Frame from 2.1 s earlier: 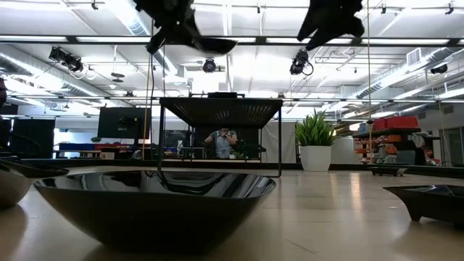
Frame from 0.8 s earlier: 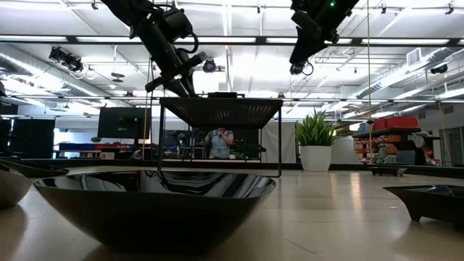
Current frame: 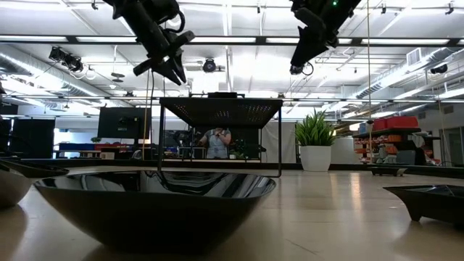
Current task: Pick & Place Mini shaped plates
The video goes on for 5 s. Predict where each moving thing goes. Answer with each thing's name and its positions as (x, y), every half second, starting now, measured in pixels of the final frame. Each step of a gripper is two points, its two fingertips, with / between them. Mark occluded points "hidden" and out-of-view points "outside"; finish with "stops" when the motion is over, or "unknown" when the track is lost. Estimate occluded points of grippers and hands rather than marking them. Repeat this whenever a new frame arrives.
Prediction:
black shallow mini plate: (35, 169) (35, 169) (35, 169) (35, 169) (39, 169) (36, 168) (46, 125) (186, 25) (220, 41) (228, 50) (231, 50)
robot's left gripper: (181, 84)/(185, 81) (169, 91)/(171, 91) (82, 82)/(87, 80) outside/(26, 131) (9, 169)/(37, 166) (28, 175)/(41, 174) (52, 130)/(53, 130) (185, 31)/(186, 30) (219, 45)/(220, 44) (229, 54)/(229, 54) (231, 52)/(232, 51)
robot's right gripper: (292, 65)/(296, 66) (290, 66)/(294, 68) (296, 87)/(299, 88) (289, 83)/(292, 84) (290, 84)/(292, 84) (289, 83)/(292, 84) (295, 64)/(298, 66) (274, 2)/(275, 13) (244, 25)/(249, 41) (242, 38)/(246, 47) (235, 48)/(238, 52)

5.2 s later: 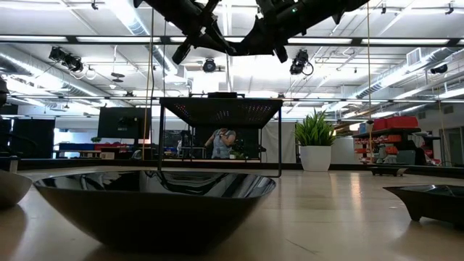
black shallow mini plate: (232, 49) (230, 54) (230, 53) (232, 54) (240, 66) (246, 86) (244, 96) hidden hidden hidden hidden
robot's left gripper: (231, 52)/(232, 51) (227, 58)/(227, 57) (227, 58)/(227, 57) (227, 58)/(228, 57) (220, 62)/(227, 54) (191, 59)/(197, 53) (183, 59)/(189, 53) stops
robot's right gripper: (237, 50)/(238, 52) (234, 45)/(237, 50) (229, 50)/(232, 53) (230, 51)/(231, 53) (238, 64)/(238, 64) (245, 95)/(245, 96) (248, 101)/(248, 101) (243, 105)/(245, 107) (236, 90)/(243, 98) (243, 94)/(245, 97) (244, 99)/(252, 105)

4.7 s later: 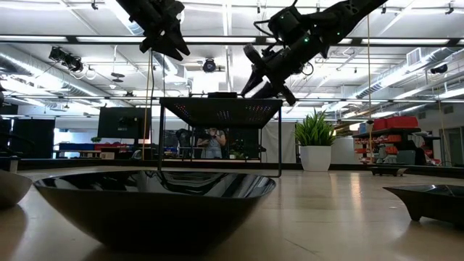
robot's right gripper: (241, 94)/(246, 100) (243, 106)/(250, 110) (246, 106)/(247, 106) (254, 99)/(258, 102) (254, 108)/(258, 111) (257, 103)/(257, 104) (250, 95)/(250, 95) (252, 105)/(252, 105) (243, 108)/(245, 110) (240, 90)/(246, 96) (243, 83)/(245, 86)

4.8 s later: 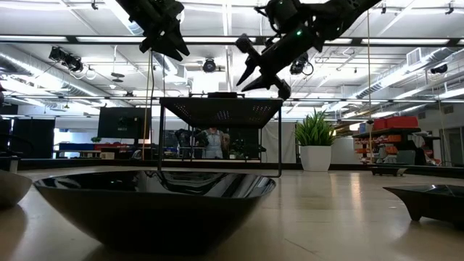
robot's left gripper: (182, 60)/(188, 55) (182, 60)/(188, 55) (182, 60)/(188, 55) (182, 60)/(188, 55) (182, 60)/(188, 55) (182, 60)/(188, 55) (182, 60)/(188, 55) (182, 60)/(188, 55) (182, 60)/(188, 54) (187, 56)/(194, 50) (189, 54)/(196, 47)
robot's right gripper: (238, 85)/(243, 90) (256, 99)/(257, 99) (246, 100)/(246, 100) (254, 98)/(254, 98) (253, 106)/(253, 106) (249, 104)/(249, 104) (261, 73)/(261, 73) (345, 78)/(345, 78) (373, 134)/(381, 134) (371, 168)/(377, 167) (377, 173)/(378, 172)

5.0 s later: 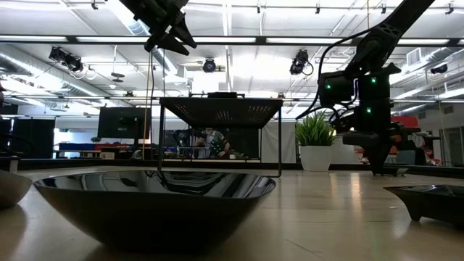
black square mini plate: (389, 171) (384, 157) (345, 117) (252, 55) (240, 70) (230, 84) (226, 90) (223, 94) stops
robot's left gripper: (189, 54)/(196, 47) (188, 54)/(195, 48) (188, 54)/(195, 48) (189, 53)/(196, 46) (185, 58)/(192, 51) (173, 59)/(180, 51) (175, 57)/(181, 49) (175, 57)/(181, 49) (175, 58)/(181, 49) (148, 69)/(153, 61) (137, 57)/(138, 47)
robot's right gripper: (377, 173)/(378, 172) (375, 156)/(375, 155) (346, 113)/(346, 113) (261, 45)/(261, 45) (226, 71)/(226, 71) (224, 73)/(224, 73) (224, 81)/(225, 81) (219, 75)/(222, 76) (242, 55)/(243, 58) (275, 55)/(276, 58) outside

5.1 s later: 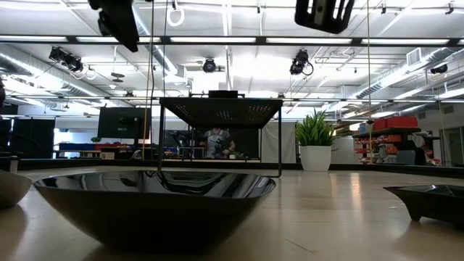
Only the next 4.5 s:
glossy black oval mini dish: (154, 209) (154, 209) (154, 209) (154, 209) (152, 212) hidden hidden (208, 55) (201, 88) (199, 97)
robot's left gripper: (136, 53)/(136, 43) (121, 34)/(119, 22) (115, 32)/(112, 19) (117, 32)/(114, 20) (119, 31)/(117, 19) (119, 31)/(116, 19) (122, 16)/(122, 3) (125, 16)/(129, 6) (127, 23)/(133, 15) (128, 25)/(134, 18)
robot's right gripper: outside outside (201, 117)/(210, 143) (202, 156)/(208, 168) (195, 175)/(198, 180) (215, 78)/(215, 78) outside (226, 40)/(226, 40) (217, 95)/(217, 95) (214, 99)/(215, 100)

